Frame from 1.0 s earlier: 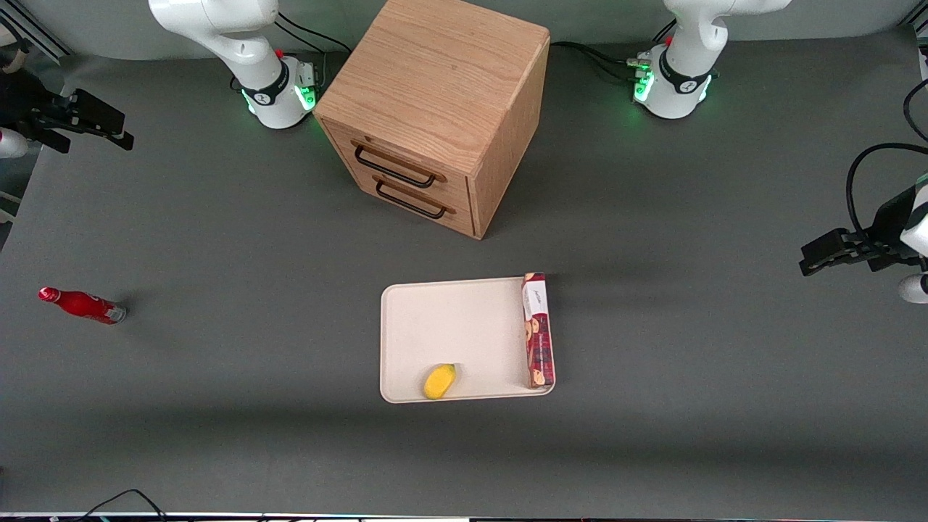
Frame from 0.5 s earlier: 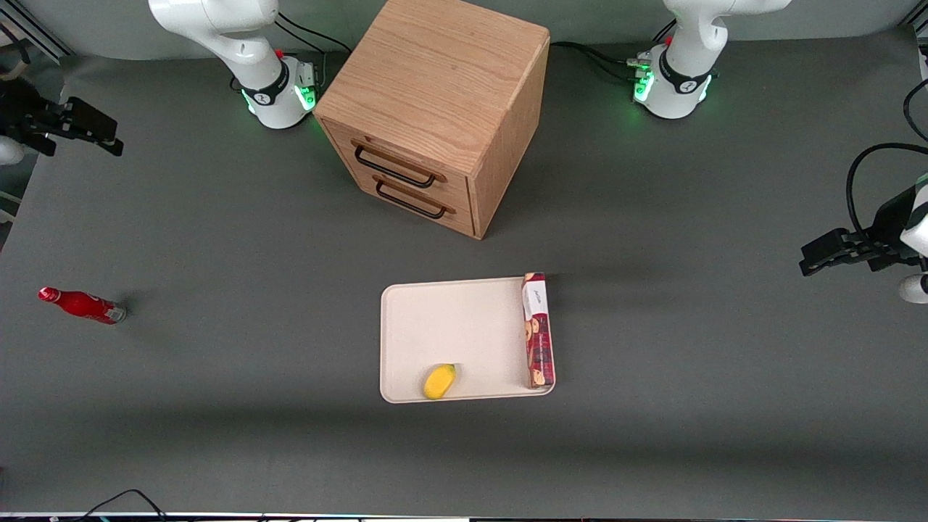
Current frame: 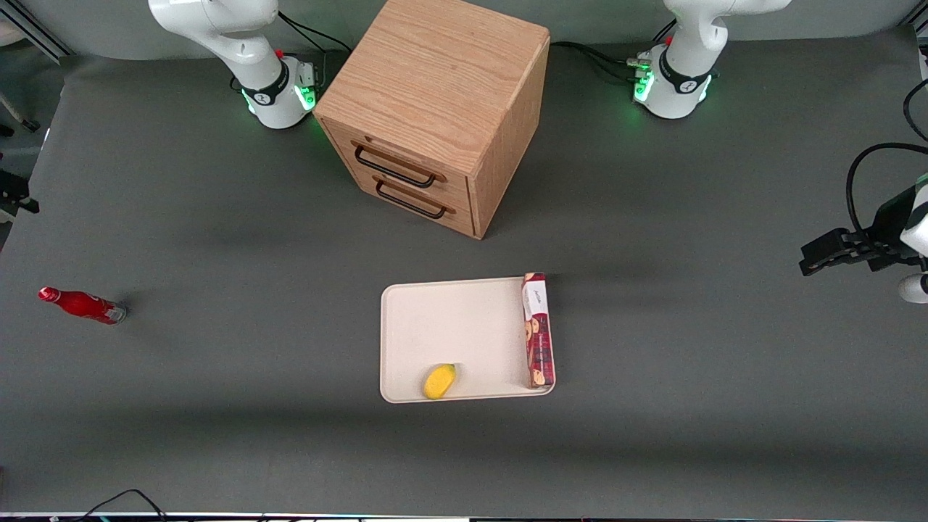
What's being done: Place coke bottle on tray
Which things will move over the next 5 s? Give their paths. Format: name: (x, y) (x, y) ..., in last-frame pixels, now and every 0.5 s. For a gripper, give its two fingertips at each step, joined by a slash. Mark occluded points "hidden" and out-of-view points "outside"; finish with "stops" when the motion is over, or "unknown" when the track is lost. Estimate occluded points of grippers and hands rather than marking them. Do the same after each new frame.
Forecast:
red coke bottle: (87, 306) (87, 306) (87, 306) (87, 306) (87, 306) (82, 306) (85, 294) (183, 275) (281, 255) (370, 287) (399, 312)
gripper: outside/(37, 212) outside/(50, 284) (24, 316)/(68, 293) (40, 308)/(74, 290) (53, 303)/(70, 294) (50, 302)/(64, 295) outside/(14, 279) (29, 235)/(49, 226) (235, 221)/(254, 220) (361, 281)/(377, 284) (384, 301)/(397, 305)

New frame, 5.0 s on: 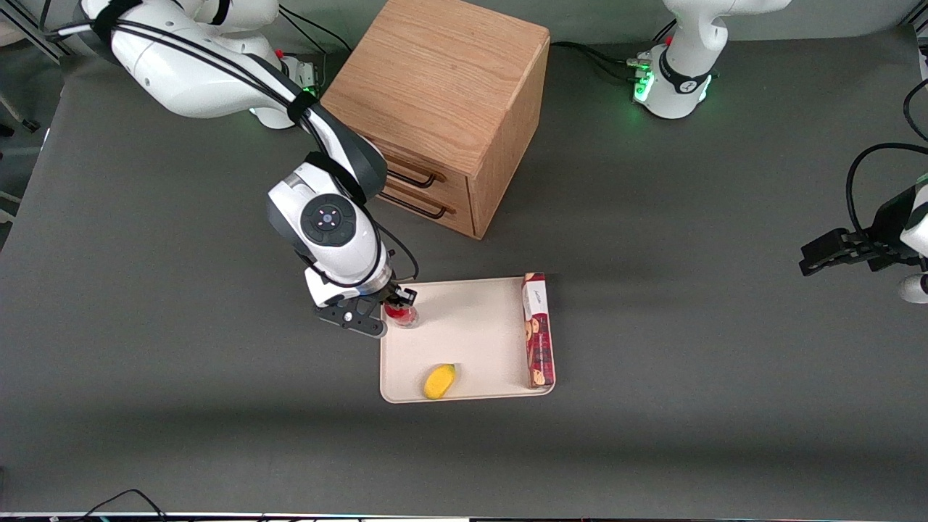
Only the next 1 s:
gripper: (384, 301)/(397, 305) (368, 293)/(403, 305) (207, 181)/(273, 188)

